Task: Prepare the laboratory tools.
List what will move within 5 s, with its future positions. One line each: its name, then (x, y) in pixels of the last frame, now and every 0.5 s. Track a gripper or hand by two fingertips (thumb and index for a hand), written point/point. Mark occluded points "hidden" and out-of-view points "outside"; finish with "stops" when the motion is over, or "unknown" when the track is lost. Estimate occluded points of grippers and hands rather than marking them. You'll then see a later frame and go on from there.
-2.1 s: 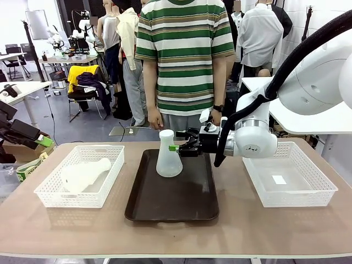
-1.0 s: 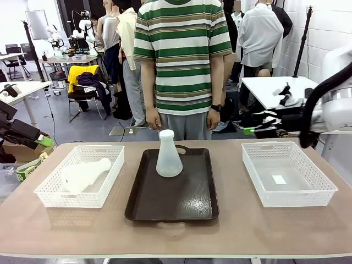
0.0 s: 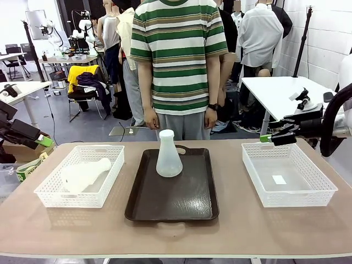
hand on the left: (158, 127)/(154, 129) (125, 102)/(116, 106) (114, 111)/(102, 117) (102, 120)/(89, 129) (105, 119)/(92, 126) (109, 117)/(95, 124) (112, 116)/(98, 122) (114, 116)/(103, 122) (120, 117)/(119, 122) (155, 125)/(152, 128) (156, 125)/(152, 129)
hand on the right: (205, 125)/(207, 129) (203, 125)/(205, 128) (201, 126)/(203, 130) (199, 128)/(201, 131) (202, 127)/(204, 131) (206, 127)/(208, 131) (209, 127)/(211, 130) (211, 126)/(213, 129) (210, 126)/(212, 129) stops
robot's left gripper: (49, 144)/(37, 146) (49, 144)/(37, 146) (49, 144)/(37, 146) (49, 144)/(37, 146) (49, 144)/(37, 146) (54, 140)/(41, 140) (81, 138)/(67, 129) (94, 152)/(82, 141) (101, 164)/(88, 154) (105, 167)/(92, 159) (107, 170)/(94, 162)

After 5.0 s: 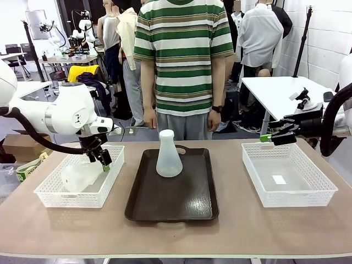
hand on the left: (156, 125)/(152, 129) (160, 127)/(156, 129) (162, 127)/(157, 130) (162, 127)/(158, 130) (162, 127)/(158, 130) (162, 127)/(158, 130) (161, 127)/(157, 130) (156, 126)/(153, 129) (147, 126)/(144, 129) (137, 129)/(134, 131) (139, 127)/(136, 130)
hand on the right: (208, 128)/(211, 131) (211, 127)/(212, 131) (211, 128)/(213, 131) (212, 128)/(213, 131) (212, 128)/(213, 131) (212, 128)/(213, 131) (207, 118)/(209, 123) (197, 105)/(200, 110) (186, 113)/(195, 124) (183, 114)/(193, 124) (184, 112)/(194, 123)

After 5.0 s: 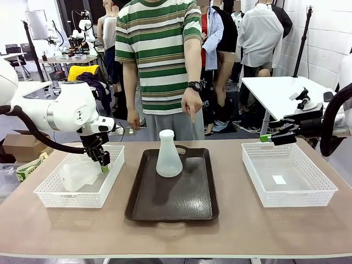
translucent plastic conical flask: (83, 174) (78, 158) (90, 134) (106, 129) (107, 133) (116, 141) (138, 156) (150, 166) (156, 173) (161, 179) (163, 183)
hand on the left: (139, 127)/(136, 130) (150, 127)/(147, 130) (155, 126)/(151, 129) (156, 125)/(152, 129) (157, 125)/(153, 128) (158, 126)/(154, 128) (158, 126)/(154, 129) (159, 126)/(155, 129) stops
hand on the right: (184, 112)/(194, 123) (190, 113)/(196, 123) (193, 114)/(200, 125) (195, 114)/(201, 125) (196, 114)/(202, 125) (197, 116)/(202, 126) (199, 122)/(202, 127) (202, 125)/(204, 129) (206, 125)/(208, 129) (210, 126)/(211, 130) (210, 127)/(211, 131)
robot's left gripper: (105, 171)/(99, 167) (102, 157)/(96, 152) (117, 125)/(114, 119) (122, 121)/(128, 111) (109, 126)/(120, 117) (119, 134)/(131, 123) (145, 151)/(152, 139) (162, 154)/(166, 143) (166, 160)/(170, 150) (168, 164)/(171, 155) (168, 168)/(172, 158)

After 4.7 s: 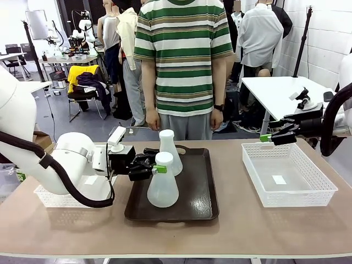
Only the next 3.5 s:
hand on the right: (212, 127)/(213, 130) (209, 127)/(211, 131) (209, 127)/(210, 130) (206, 127)/(208, 130) (203, 127)/(204, 131) (205, 129)/(206, 132) (206, 131)/(208, 134) (208, 132)/(210, 135)
robot's left gripper: (168, 167)/(172, 157) (167, 169)/(172, 156) (162, 172)/(170, 154) (160, 174)/(167, 155) stops

